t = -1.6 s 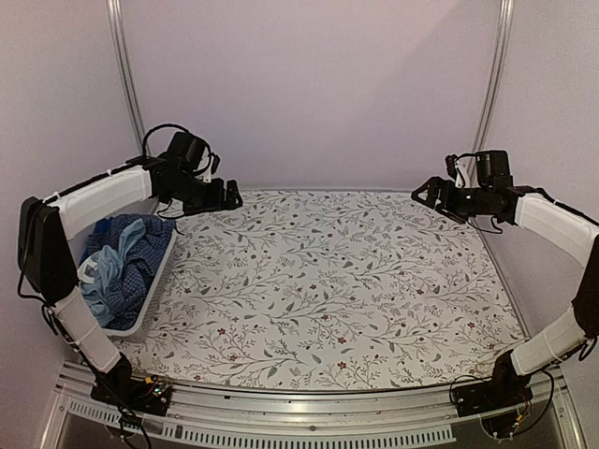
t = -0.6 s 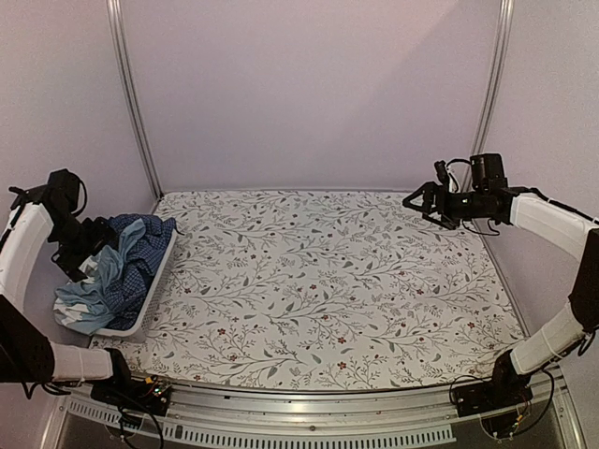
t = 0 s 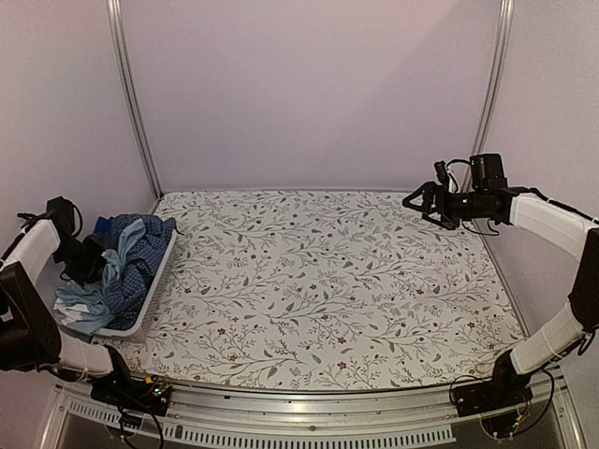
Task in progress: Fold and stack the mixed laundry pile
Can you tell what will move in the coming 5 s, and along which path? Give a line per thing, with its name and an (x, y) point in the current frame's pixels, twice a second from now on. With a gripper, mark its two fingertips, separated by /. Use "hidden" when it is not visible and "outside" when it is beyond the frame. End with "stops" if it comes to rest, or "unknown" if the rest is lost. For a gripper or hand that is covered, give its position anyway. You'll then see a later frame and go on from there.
light blue T-shirt: (100, 283) (201, 240) (301, 197) (366, 197) (307, 200) (295, 234) (304, 268) (305, 269) (310, 274) (320, 279) (324, 281)
robot's left gripper: (102, 277)/(105, 271) (115, 129)/(115, 129) (287, 79)/(287, 79) (343, 131)/(343, 131) (299, 51)/(299, 51) (336, 200)/(368, 212) (218, 214)/(244, 210) (216, 241)/(244, 238) (215, 253)/(234, 251) (195, 258)/(216, 254) (196, 268)/(217, 263)
robot's right gripper: (402, 204)/(421, 216) (401, 197)/(420, 210) (404, 184)/(421, 199) (413, 182)/(428, 198) (414, 173)/(426, 190) (425, 189)/(441, 208) (358, 212)/(379, 217) (348, 249)/(368, 248) (396, 268)/(397, 268) (413, 297)/(439, 301) (364, 241)/(388, 243)

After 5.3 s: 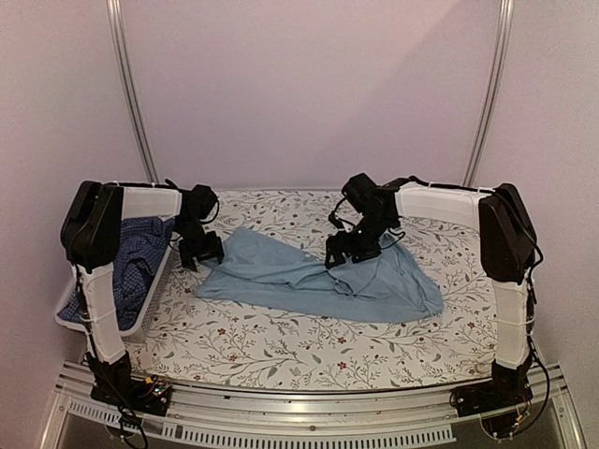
light blue T-shirt: (324, 281) (324, 281) (324, 279) (320, 259) (322, 245) (325, 241) (325, 245) (325, 245) (325, 245) (326, 245) (329, 250)
robot's left gripper: (196, 269)/(219, 263) (199, 268)/(217, 263) (209, 263)/(210, 263) (211, 209)/(211, 209) (229, 150)/(230, 150) (203, 188)/(226, 175) (198, 211)/(221, 198) (201, 217)/(224, 205) (203, 222)/(225, 212) (194, 262)/(210, 255) (200, 281)/(215, 276)
robot's right gripper: (327, 267)/(353, 262) (340, 279)/(354, 272) (361, 254)/(362, 254) (388, 208)/(389, 208) (396, 152)/(397, 152) (388, 189)/(416, 189) (396, 209)/(411, 214) (391, 235)/(406, 240) (395, 245)/(399, 246) (405, 228)/(405, 228) (420, 268)/(420, 268)

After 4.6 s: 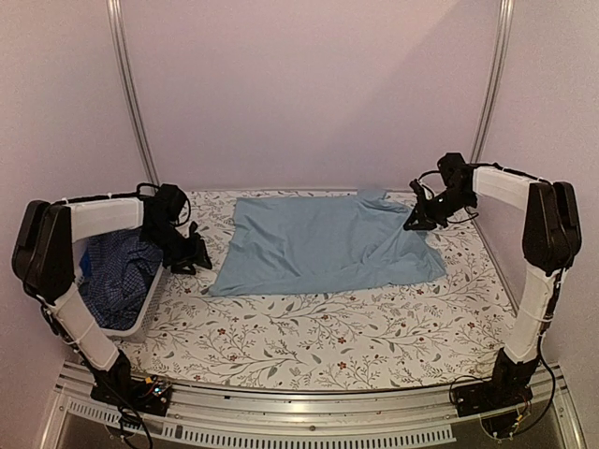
light blue T-shirt: (326, 245) (330, 252) (333, 256) (333, 256) (336, 231) (345, 167) (342, 162) (331, 185) (343, 107) (343, 160) (339, 215)
robot's left gripper: (197, 273)/(212, 267) (199, 284)/(214, 280) (200, 289)/(219, 283) (206, 300)/(220, 295) (219, 275)/(219, 275) (204, 59)/(204, 59) (191, 25)/(192, 25) (226, 90)/(226, 90) (211, 39)/(211, 39) (238, 198)/(238, 198) (231, 192)/(231, 192)
robot's right gripper: (406, 228)/(406, 228) (426, 288)/(426, 288) (432, 317)/(432, 318) (432, 310)/(433, 311) (436, 258)/(436, 258) (472, 60)/(473, 60) (502, 21)/(502, 22) (452, 73)/(452, 74) (461, 22)/(462, 22) (422, 169)/(422, 169) (430, 165)/(430, 165)

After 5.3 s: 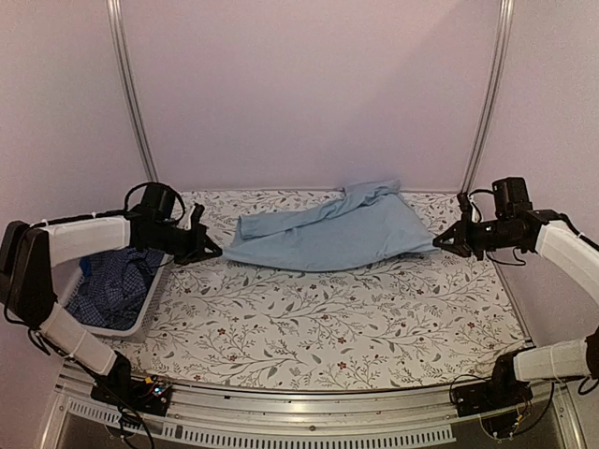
light blue T-shirt: (335, 233) (340, 257) (340, 265) (340, 274) (341, 277) (340, 277) (336, 275) stops
robot's left gripper: (221, 252)/(221, 252) (209, 255)/(226, 248) (237, 283)/(247, 282) (216, 301)/(230, 298) (233, 243)/(246, 238) (229, 260)/(243, 255) (244, 229)/(244, 229) (223, 193)/(234, 184) (217, 216)/(236, 207) (201, 294)/(223, 287) (196, 314)/(220, 305)
robot's right gripper: (435, 243)/(435, 243) (425, 245)/(441, 262) (385, 280)/(400, 287) (396, 304)/(414, 312) (374, 248)/(391, 254) (350, 268)/(365, 272) (350, 296)/(365, 299) (353, 300)/(368, 303) (374, 278)/(391, 283) (428, 290)/(451, 302) (427, 325)/(456, 336)

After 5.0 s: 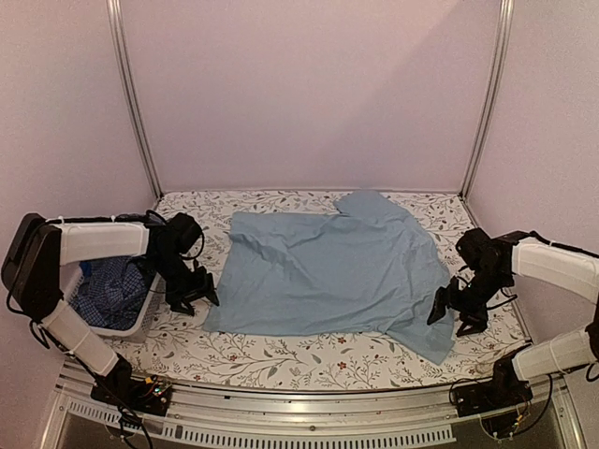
light blue T-shirt: (333, 272) (333, 272) (335, 262) (339, 173) (359, 143) (356, 169) (347, 122) (338, 156) (343, 176) (342, 180) (339, 183)
robot's left gripper: (196, 314)/(219, 304) (204, 325)/(228, 317) (226, 309)/(226, 308) (233, 97)/(233, 97) (221, 47)/(222, 47) (230, 66)/(231, 66) (226, 63)/(226, 63) (235, 130)/(235, 130) (229, 162)/(229, 162) (223, 144)/(223, 144) (231, 136)/(231, 136)
robot's right gripper: (428, 323)/(457, 335) (428, 343)/(453, 348) (428, 316)/(429, 316) (457, 89)/(458, 89) (487, 32)/(488, 33) (467, 42)/(468, 42) (452, 35)/(452, 35) (426, 92)/(426, 92) (433, 128)/(434, 128) (450, 116)/(450, 117) (440, 114)/(441, 115)

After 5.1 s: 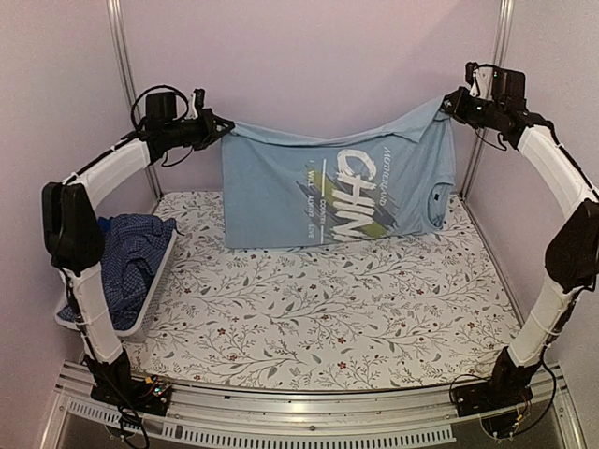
light blue T-shirt: (339, 183) (337, 143) (324, 212) (320, 242) (318, 263) (318, 269) (318, 276) stops
robot's left gripper: (232, 126)/(232, 126) (221, 96)/(221, 96) (221, 225)/(222, 225) (219, 282)/(219, 282) (192, 288)/(211, 279) (234, 264)/(252, 260) (244, 289)/(256, 289) (211, 284)/(233, 281) (237, 238)/(257, 237) (218, 212)/(240, 206) (217, 215)/(238, 209)
robot's right gripper: (440, 102)/(440, 102) (437, 73)/(437, 73) (433, 210)/(433, 210) (435, 285)/(435, 286) (432, 303)/(452, 319) (403, 252)/(419, 262) (389, 280)/(403, 285) (421, 272)/(441, 282) (399, 210)/(418, 217) (392, 216)/(409, 220) (383, 205)/(384, 205)

